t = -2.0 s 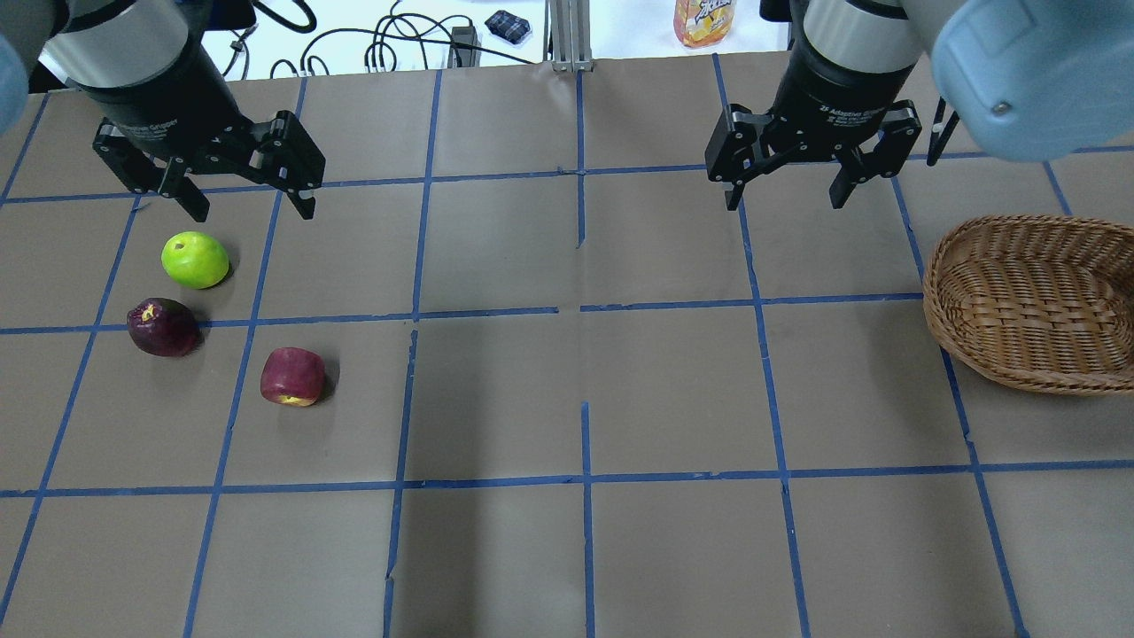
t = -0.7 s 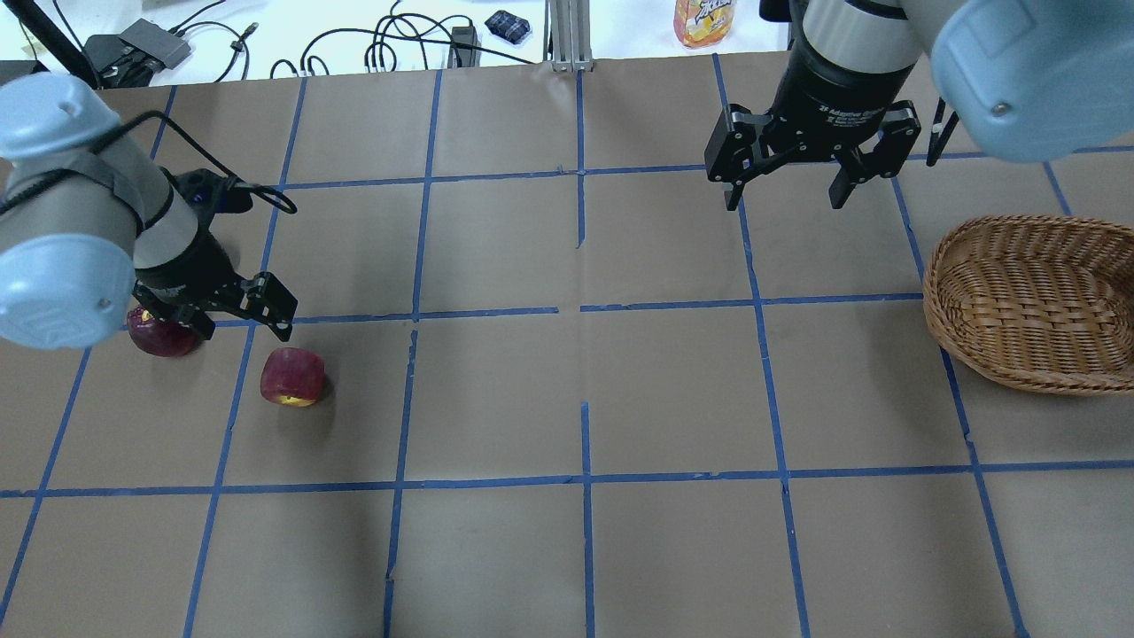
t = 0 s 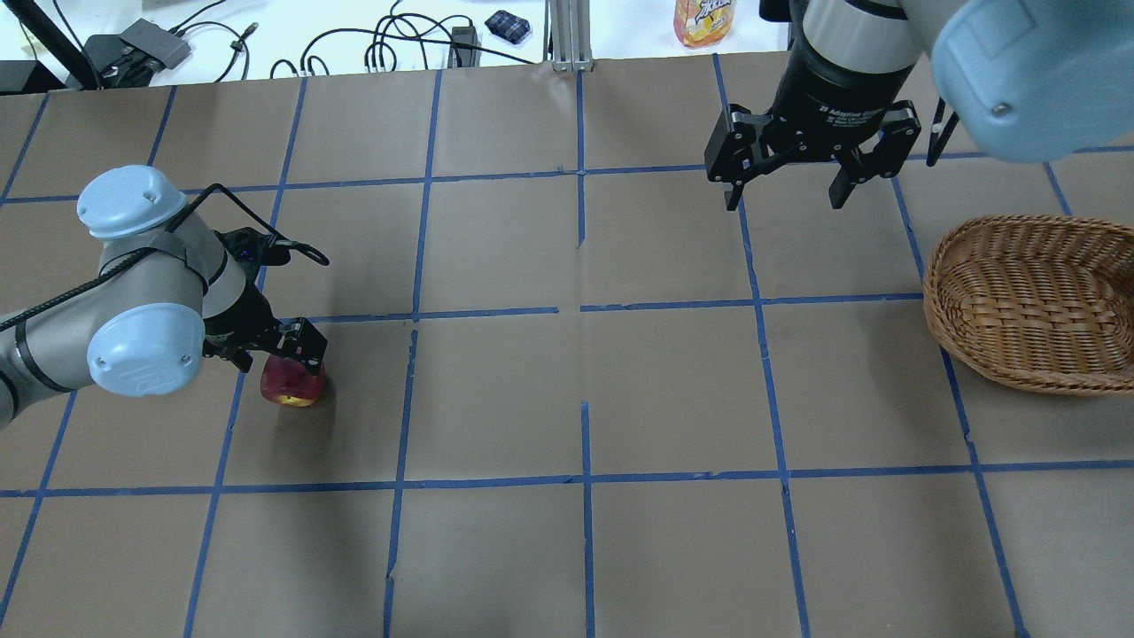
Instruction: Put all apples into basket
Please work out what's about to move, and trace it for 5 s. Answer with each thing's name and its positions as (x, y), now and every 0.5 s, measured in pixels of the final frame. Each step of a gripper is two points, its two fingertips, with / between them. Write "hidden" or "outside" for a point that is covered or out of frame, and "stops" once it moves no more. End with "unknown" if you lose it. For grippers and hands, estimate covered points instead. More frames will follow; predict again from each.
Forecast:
red apple with yellow patch: (292, 376) (350, 359) (408, 342) (466, 327) (519, 323) (572, 319) (597, 317) stops
robot's left gripper: (252, 366)/(315, 368) (264, 370)/(324, 372) (307, 356)/(356, 349) (464, 323)/(514, 305) (549, 323)/(598, 305) (554, 314)/(612, 290) (462, 274)/(525, 257) (249, 274)/(316, 266) (124, 311)/(187, 308) (111, 324)/(171, 325) (133, 328)/(190, 329)
robot's right gripper: (732, 203)/(828, 202) (733, 203)/(828, 202) (733, 203)/(828, 202) (733, 203)/(828, 202) (733, 203)/(828, 202) (732, 203)/(828, 202) (719, 206)/(812, 207) (619, 236)/(695, 231) (571, 286)/(635, 277) (573, 313)/(633, 302) (574, 333)/(634, 320)

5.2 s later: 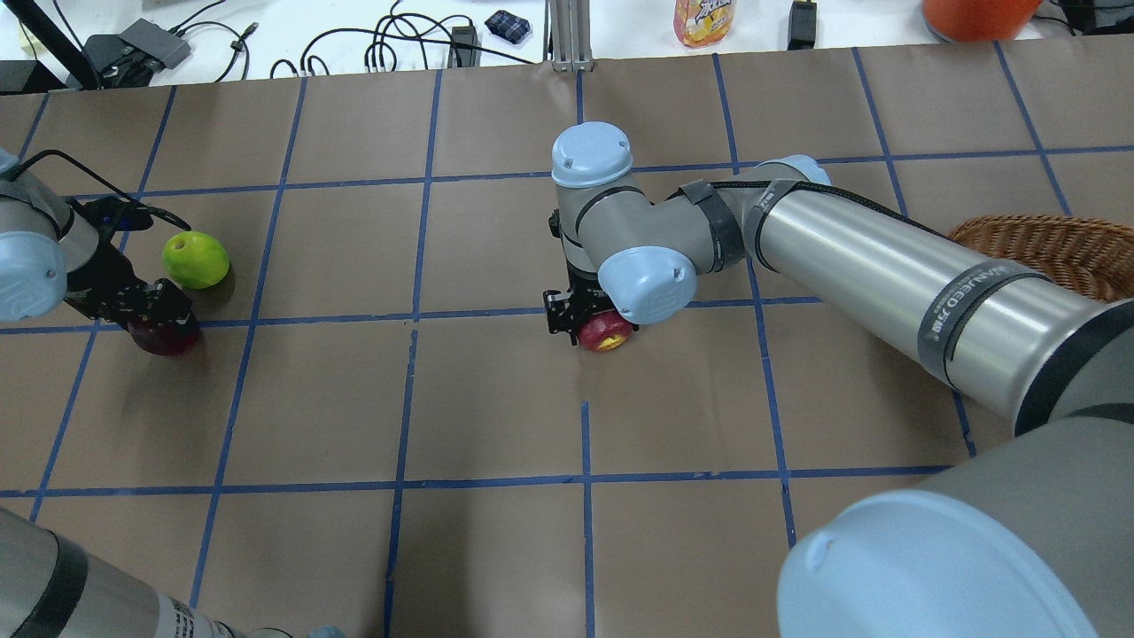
red apple with yellow patch: (604, 321) (629, 308) (808, 283) (987, 258) (1084, 264) (1111, 292) (1111, 292) (1111, 292) (1111, 292) (1111, 292) hidden
dark purple apple: (163, 326) (186, 317) (336, 300) (487, 282) (563, 277) (578, 280) stops
robot's left gripper: (138, 328)/(190, 328) (149, 321)/(197, 318) (293, 289)/(342, 275) (494, 273)/(543, 255) (548, 290)/(597, 272) (509, 260)/(570, 242) (329, 212)/(391, 200) (187, 226)/(247, 226) (151, 232)/(207, 237) (163, 241)/(216, 245) (175, 255)/(226, 258)
robot's right gripper: (574, 339)/(632, 327) (583, 321)/(634, 310) (727, 233)/(784, 232) (947, 247)/(1004, 241) (1089, 287)/outside (1102, 306)/outside (1111, 301)/outside (1054, 244)/(1121, 225) (845, 212)/(916, 207) (653, 208)/(719, 224) (560, 235)/(622, 250)

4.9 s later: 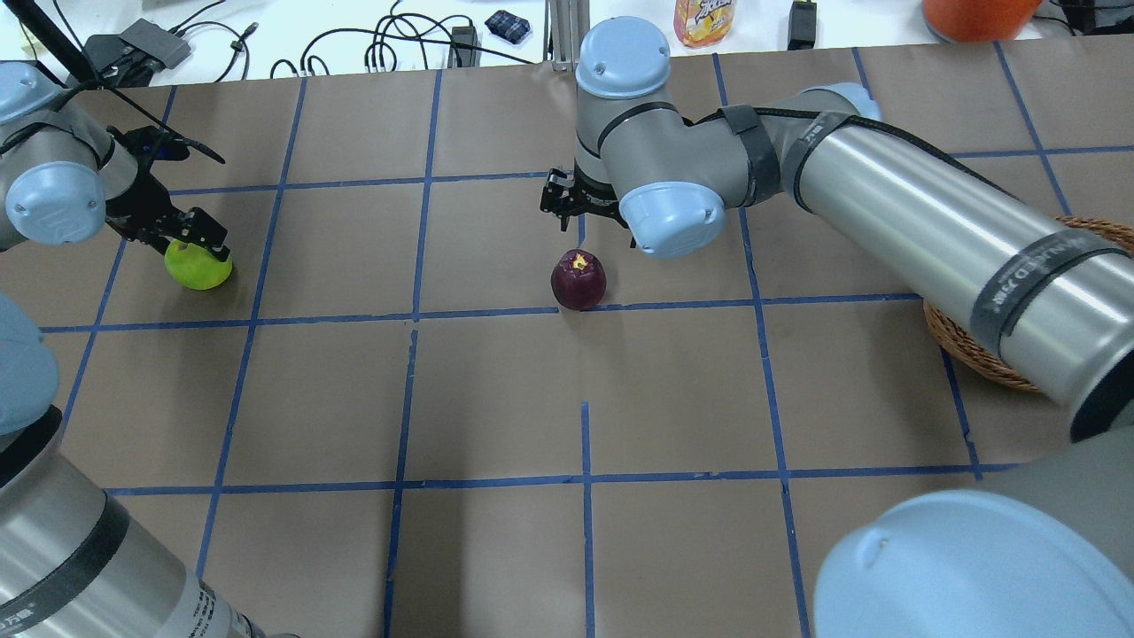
dark purple apple: (578, 280) (578, 280) (578, 280) (598, 264) (691, 224) (893, 208) (1033, 240) (1060, 286) (1061, 291) (1061, 291) hidden
green apple: (198, 260) (206, 261) (236, 248) (297, 242) (416, 248) (536, 271) (585, 294) (581, 291) (583, 282) stops
robot's left gripper: (173, 253)/(224, 256) (181, 259)/(228, 261) (193, 250)/(240, 250) (270, 245)/(321, 235) (390, 252)/(444, 233) (525, 284)/(579, 261) (558, 304)/(610, 281) (548, 287)/(604, 266) (484, 236)/(547, 215) (333, 203)/(409, 190) (237, 197)/(332, 186)
robot's right gripper: (567, 227)/(630, 243) (552, 260)/(613, 273) (545, 278)/(604, 289) (556, 273)/(608, 280) (655, 222)/(712, 225) (886, 209)/(943, 202) (1020, 252)/(1075, 242) (1031, 298)/(1086, 285) (1020, 276)/(1087, 260) (854, 221)/(925, 213) (661, 202)/(729, 207)

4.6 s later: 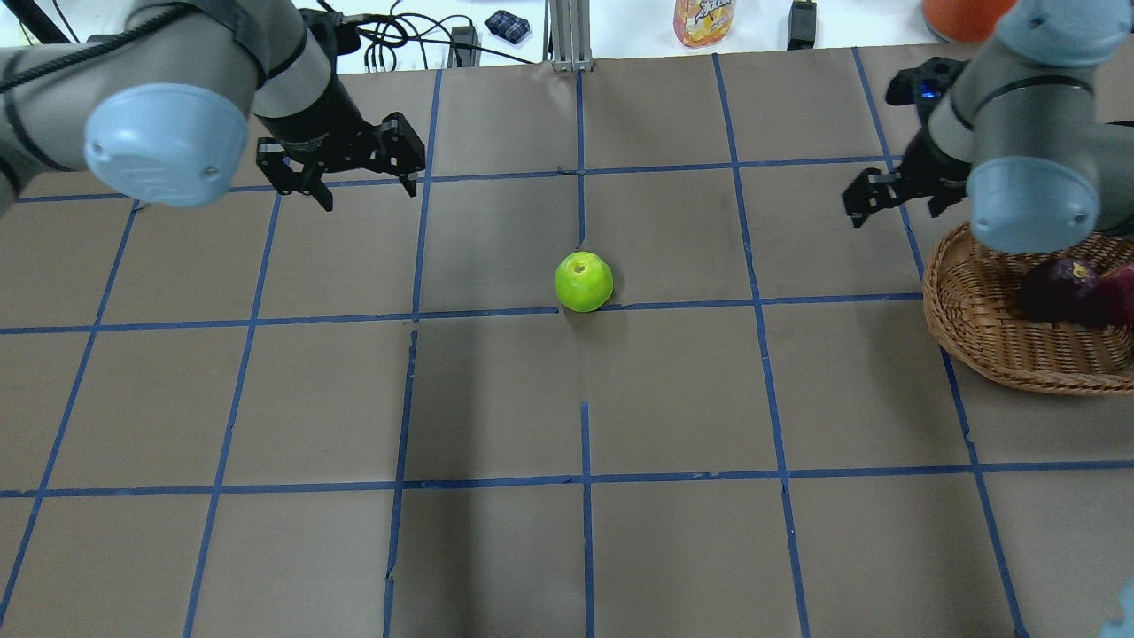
green apple: (583, 282) (583, 282) (583, 282) (583, 282) (585, 283) (587, 284) (605, 262) (689, 242) (871, 229) (979, 244) (1008, 270)
robot's left gripper: (306, 200)/(387, 187) (233, 197)/(328, 186) (231, 208)/(327, 197) (228, 198)/(324, 189) (227, 196)/(324, 187) (228, 201)/(324, 193) (231, 195)/(326, 186) (231, 198)/(326, 189) stops
robot's right gripper: (813, 217)/(884, 212) (631, 204)/(697, 211) (564, 235)/(626, 244) (558, 254)/(619, 262) (558, 269)/(618, 275) (558, 275)/(617, 279) (556, 267)/(612, 270) (642, 218)/(703, 221) (833, 214)/(897, 208) (969, 253)/(1031, 242) (984, 277)/(1045, 262)

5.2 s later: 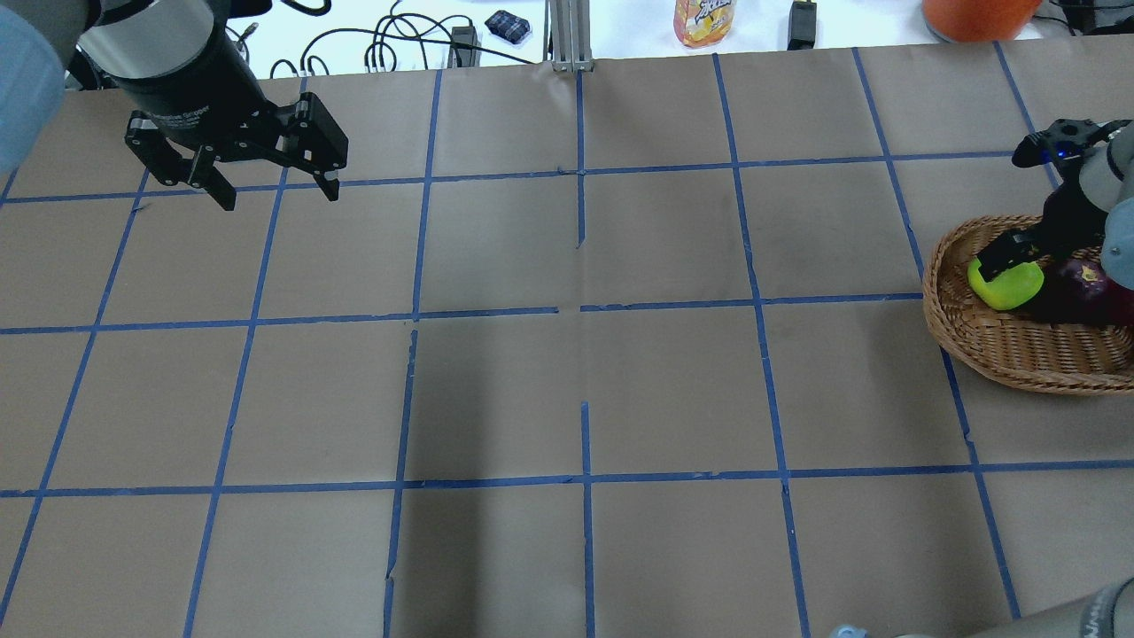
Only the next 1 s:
green apple: (1005, 278) (991, 281) (977, 283)
robot's right gripper: (986, 275)/(1051, 258) (985, 243)/(1060, 227) (895, 182)/(990, 179)

